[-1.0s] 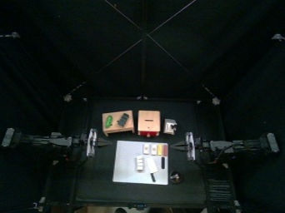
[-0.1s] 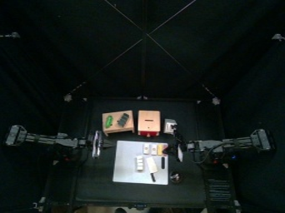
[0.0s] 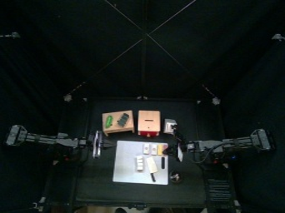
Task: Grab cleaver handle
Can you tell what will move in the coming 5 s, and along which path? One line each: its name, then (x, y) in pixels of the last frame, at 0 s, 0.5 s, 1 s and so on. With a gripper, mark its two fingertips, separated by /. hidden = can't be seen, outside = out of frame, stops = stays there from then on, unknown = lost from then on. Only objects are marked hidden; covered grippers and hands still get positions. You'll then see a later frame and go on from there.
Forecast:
robot's right gripper: (164, 153)/(164, 153) (166, 153)/(166, 153) (164, 161)/(164, 161) (157, 171)/(157, 171) (151, 176)/(155, 173) (149, 179)/(155, 175) (149, 180)/(155, 175) (152, 178)/(155, 176) (152, 176)/(155, 174) stops

